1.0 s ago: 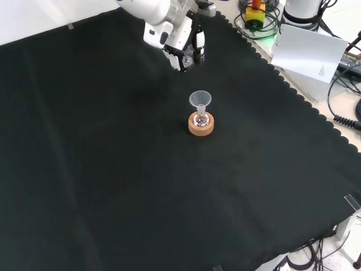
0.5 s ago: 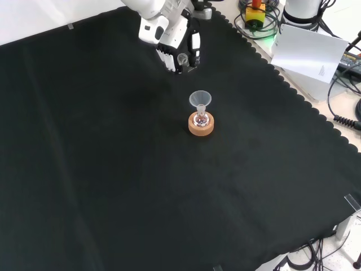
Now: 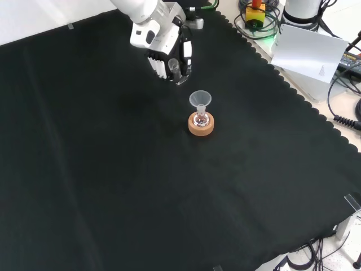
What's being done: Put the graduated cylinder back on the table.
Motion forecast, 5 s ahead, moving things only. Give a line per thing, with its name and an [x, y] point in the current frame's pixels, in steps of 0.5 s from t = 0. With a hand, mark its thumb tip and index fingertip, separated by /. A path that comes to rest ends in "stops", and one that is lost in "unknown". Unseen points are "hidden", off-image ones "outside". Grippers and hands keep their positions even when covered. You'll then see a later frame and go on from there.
clear graduated cylinder: [177, 72] [165, 77] [158, 83] [153, 87] [150, 92] [145, 98] [144, 102] [143, 105] [141, 106] stops
five-fingered robot hand: [185, 76]/[173, 78] [174, 80]/[160, 83] [167, 86]/[153, 88] [161, 92]/[147, 91] [158, 98]/[144, 96] [153, 104]/[140, 102] [151, 108]/[138, 105] [150, 111]/[137, 109] [149, 111]/[136, 110] [148, 109]/[132, 109] [148, 99]/[123, 97]

